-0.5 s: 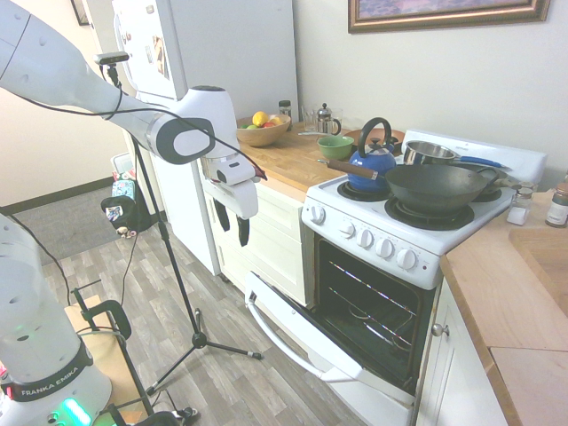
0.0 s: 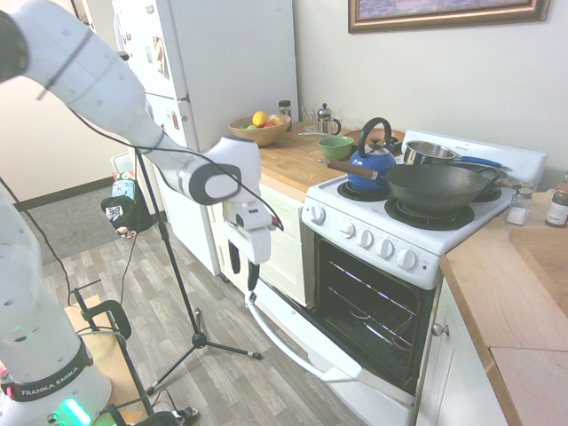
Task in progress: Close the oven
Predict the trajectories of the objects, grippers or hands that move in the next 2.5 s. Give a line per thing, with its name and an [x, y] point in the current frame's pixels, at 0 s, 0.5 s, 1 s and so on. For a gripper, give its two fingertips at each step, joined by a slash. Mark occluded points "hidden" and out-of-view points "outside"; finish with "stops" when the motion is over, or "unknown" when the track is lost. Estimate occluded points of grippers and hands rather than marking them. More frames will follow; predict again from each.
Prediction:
white oven door: [326, 344] [326, 344] [326, 344] [331, 341] [341, 333] [355, 320]
gripper: [252, 285]/[238, 270] [275, 337]/[262, 318] [276, 343]/[260, 326] [284, 333]/[269, 317] [289, 291]/[274, 279] [310, 243]/[294, 233]

